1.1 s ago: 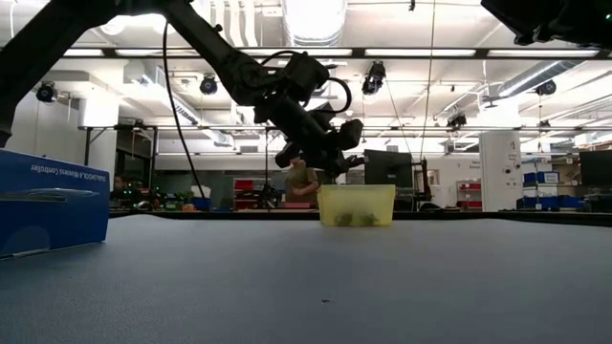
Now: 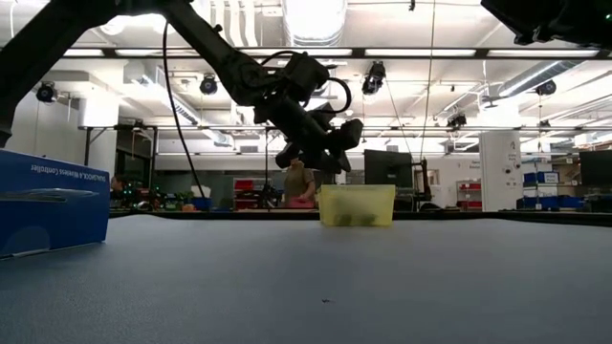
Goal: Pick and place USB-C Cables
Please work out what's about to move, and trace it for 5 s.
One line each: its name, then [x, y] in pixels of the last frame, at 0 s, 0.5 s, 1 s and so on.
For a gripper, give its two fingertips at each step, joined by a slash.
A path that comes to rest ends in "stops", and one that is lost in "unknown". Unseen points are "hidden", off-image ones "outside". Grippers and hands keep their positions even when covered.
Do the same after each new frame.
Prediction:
robot's left gripper: [341, 170]/[348, 168] [357, 83]/[362, 79] [257, 49]/[253, 44] [161, 60]/[161, 60] [145, 89]/[145, 89] [149, 93]/[149, 93] stops
robot's right gripper: [486, 6]/[485, 8] [484, 10]/[483, 13] [482, 17]/[480, 20] [482, 18]/[480, 21] [483, 24]/[481, 26] [494, 24]/[493, 25] stops

